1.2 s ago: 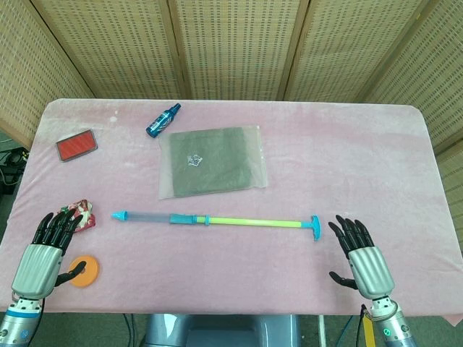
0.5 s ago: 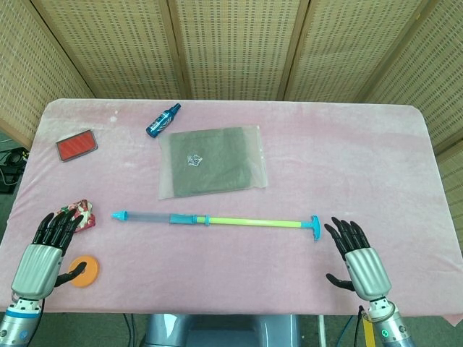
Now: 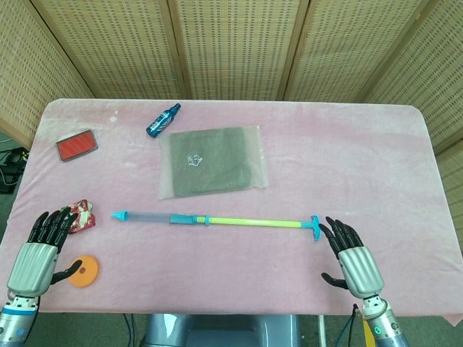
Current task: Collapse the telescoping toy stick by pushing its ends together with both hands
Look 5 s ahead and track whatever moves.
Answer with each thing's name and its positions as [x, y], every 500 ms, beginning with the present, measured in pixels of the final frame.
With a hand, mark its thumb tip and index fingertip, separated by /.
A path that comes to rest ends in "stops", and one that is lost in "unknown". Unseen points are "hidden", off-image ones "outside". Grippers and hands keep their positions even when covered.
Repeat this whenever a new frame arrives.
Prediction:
blue and green telescoping toy stick: [216, 221] [216, 221] [216, 221] [216, 221] [216, 221] [215, 222] [210, 216] [203, 205] [206, 201] stops
left robot hand: [81, 262]/[77, 214] [79, 261]/[74, 213] [80, 261]/[74, 213] [78, 260]/[72, 212] [79, 259]/[74, 212] [78, 259]/[74, 212] [81, 259]/[78, 211] [90, 248]/[88, 201] [97, 225]/[97, 187] [100, 210]/[102, 185] [108, 210]/[110, 185]
right robot hand: [323, 274]/[320, 224] [304, 252]/[300, 228] [285, 245]/[283, 229] [289, 235]/[287, 221] [298, 229]/[297, 218] [304, 228]/[304, 220] [304, 222]/[304, 214] [304, 210]/[304, 202] [307, 207]/[307, 199] stops

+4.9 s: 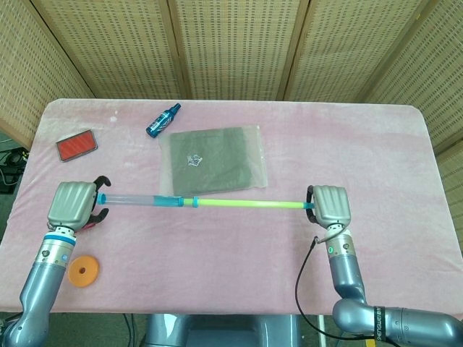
blue and green telescoping toy stick: [208, 203] [208, 204] [208, 205] [208, 208] [211, 213] [212, 222] [213, 227] [213, 229] [216, 229] [225, 220] [225, 220]
left robot hand: [107, 210]/[109, 184] [109, 210]/[111, 187] [111, 212]/[113, 192] [113, 211]/[115, 199] [125, 216]/[127, 204] [143, 225]/[147, 212] [153, 230]/[157, 218] [160, 233]/[165, 220] [165, 238]/[172, 217] [159, 248]/[171, 201] [135, 253]/[145, 206]
right robot hand: [307, 210]/[308, 202] [309, 210]/[310, 202] [309, 211]/[310, 203] [307, 213]/[308, 205] [298, 219]/[298, 211] [281, 229]/[280, 220] [271, 232]/[269, 224] [269, 235]/[266, 226] [269, 240]/[265, 223] [278, 251]/[266, 207] [295, 261]/[282, 213]

